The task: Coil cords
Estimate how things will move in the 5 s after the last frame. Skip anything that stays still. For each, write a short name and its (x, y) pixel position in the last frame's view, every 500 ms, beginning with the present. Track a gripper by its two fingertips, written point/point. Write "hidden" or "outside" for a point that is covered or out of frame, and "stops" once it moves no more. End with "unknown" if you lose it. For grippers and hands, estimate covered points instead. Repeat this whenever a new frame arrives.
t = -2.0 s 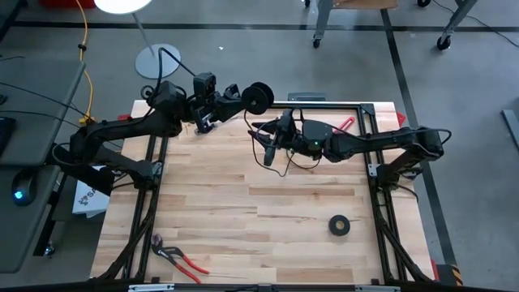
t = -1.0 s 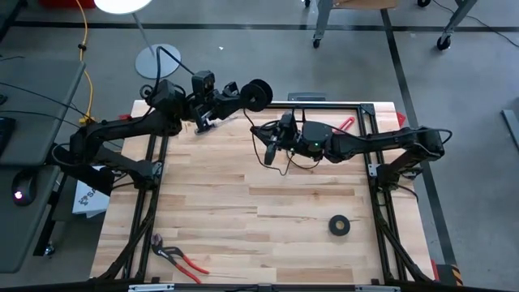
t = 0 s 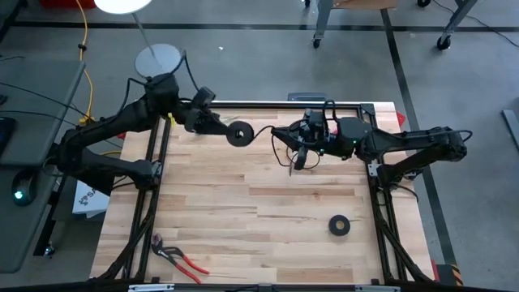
black spool: (240, 134) (263, 143) (271, 136) (269, 118) (267, 100) (266, 97) (266, 96) (266, 93) (266, 90) (259, 95) (256, 114)
robot's left gripper: (234, 134)/(234, 134) (256, 149)/(256, 149) (269, 134)/(269, 134) (268, 108)/(268, 108) (261, 102)/(261, 102) (257, 101)/(257, 101) (258, 101)/(258, 101) (259, 97)/(259, 97) (259, 96)/(259, 96) (255, 90)/(255, 90) (240, 136)/(240, 136)
robot's right gripper: (272, 130)/(272, 130) (272, 122)/(272, 122) (271, 126)/(271, 126) (271, 131)/(271, 131) (270, 136)/(270, 131) (270, 140)/(273, 131) (272, 143)/(275, 133) (276, 134)/(280, 125) (272, 131)/(275, 126) (285, 135)/(285, 135) (291, 127)/(291, 127)

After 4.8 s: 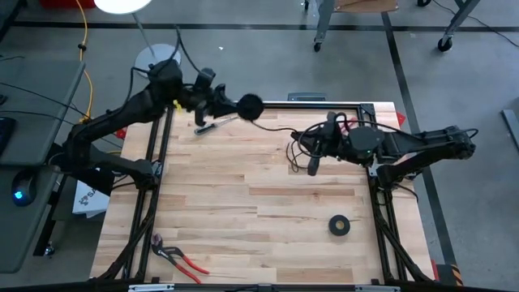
black spool: (250, 107) (265, 124) (280, 141) (284, 136) (281, 116) (277, 119) (272, 121) (271, 121) (265, 122) (259, 123) (258, 117)
thin black cord: (291, 145) (290, 153) (290, 161) (289, 163) (288, 161) stops
robot's left gripper: (243, 112)/(243, 112) (250, 147)/(250, 147) (276, 160)/(276, 160) (279, 141)/(279, 141) (273, 119)/(273, 119) (268, 121)/(268, 121) (263, 121)/(263, 121) (263, 122)/(263, 122) (253, 123)/(253, 123) stops
robot's right gripper: (292, 134)/(292, 134) (290, 121)/(290, 121) (279, 126)/(279, 126) (277, 132)/(277, 132) (276, 141)/(276, 141) (277, 146)/(277, 146) stops

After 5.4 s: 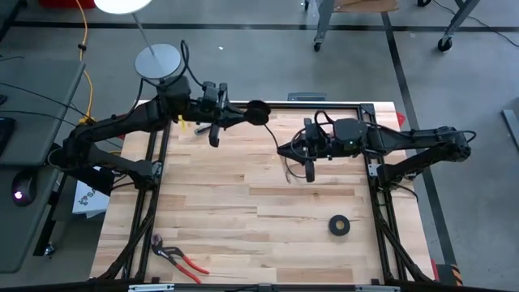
black spool: (257, 113) (252, 104) (247, 96) (244, 92) (245, 94) (245, 97) (242, 99) (233, 125) (242, 154) (268, 171) (270, 154)
thin black cord: (285, 159) (274, 155) (262, 151) (253, 148) (251, 147) (251, 148) (257, 152) (271, 159) (276, 158) (279, 160) (279, 162)
robot's left gripper: (251, 117)/(251, 117) (247, 110)/(247, 110) (239, 103)/(239, 103) (239, 97)/(239, 97) (240, 103)/(240, 103) (241, 106)/(241, 106) (237, 103)/(237, 103) (225, 125)/(225, 125) (237, 156)/(237, 156) (263, 171)/(263, 171) (267, 135)/(267, 135)
robot's right gripper: (277, 153)/(277, 150) (283, 156)/(284, 149) (278, 157)/(279, 150) (250, 143)/(253, 137) (244, 134)/(248, 128) (240, 140)/(241, 137) (245, 144)/(245, 144) (273, 153)/(273, 153) (277, 141)/(277, 141) (270, 143)/(270, 143) (267, 146)/(267, 146)

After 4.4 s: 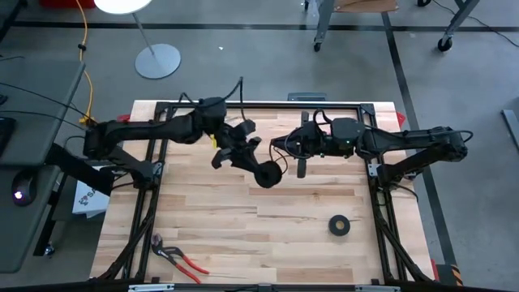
black spool: (268, 174) (269, 157) (271, 140) (272, 123) (254, 119) (242, 115) (242, 108) (242, 104) stops
thin black cord: (279, 160) (279, 162) (278, 164) (278, 166) (273, 160) (251, 145) (251, 148) (250, 144) stops
robot's left gripper: (260, 173)/(260, 173) (266, 140)/(266, 140) (268, 119)/(268, 119) (264, 125)/(264, 125) (245, 123)/(245, 123) (233, 118)/(233, 118) (234, 114)/(234, 114) (235, 108)/(235, 108) stops
robot's right gripper: (271, 141)/(271, 141) (267, 146)/(267, 146) (267, 151)/(267, 151) (269, 153)/(269, 153) (269, 152)/(269, 147) (277, 147)/(280, 140) (266, 149)/(269, 142) (240, 143)/(243, 137) (244, 148)/(247, 142) (243, 141)/(246, 135) (241, 141)/(243, 135)

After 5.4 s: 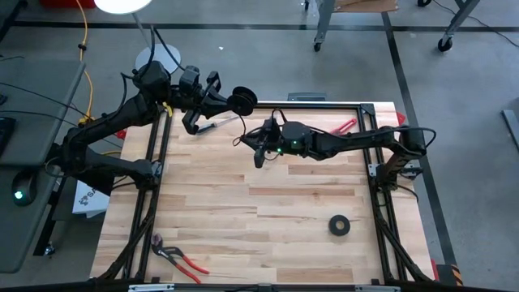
thin black cord: (250, 141) (254, 140) (260, 140) (260, 141) (260, 141) (260, 142) (260, 143) stops
robot's right gripper: (240, 139)/(240, 138) (251, 147)/(251, 147) (262, 146)/(262, 146) (262, 147)/(262, 147) (262, 147)/(262, 147) (263, 148)/(263, 148) (263, 149)/(263, 149) (263, 151)/(263, 151) stops

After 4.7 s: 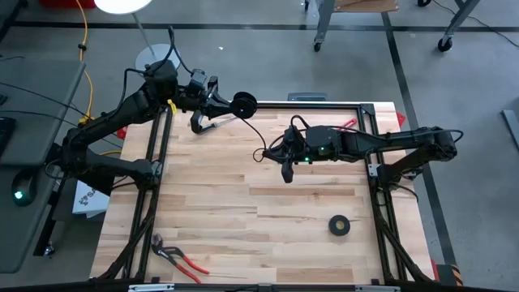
black spool: (243, 105) (243, 106) (243, 106) (244, 107) (247, 111) (245, 120) (235, 129) (239, 138) (259, 160) (281, 173) (274, 160)
thin black cord: (259, 146) (259, 146) (259, 147) (260, 147) (260, 149) (260, 151) (262, 153) (273, 157) (284, 161) (284, 197) (270, 174)
robot's left gripper: (236, 109)/(236, 109) (236, 111)/(236, 111) (236, 110)/(236, 110) (236, 111)/(236, 111) (241, 114)/(241, 114) (239, 124)/(239, 124) (228, 132)/(228, 132) (231, 141)/(231, 141) (253, 161)/(253, 161) (272, 173)/(272, 173) (264, 161)/(264, 161)
robot's right gripper: (263, 154)/(263, 154) (263, 154)/(263, 154) (263, 154)/(263, 154) (263, 154)/(263, 154) (263, 154)/(263, 154) (262, 155)/(262, 155) (266, 157)/(266, 157) (281, 149)/(281, 149) (279, 144)/(279, 144) (277, 143)/(277, 143) (280, 147)/(280, 147)

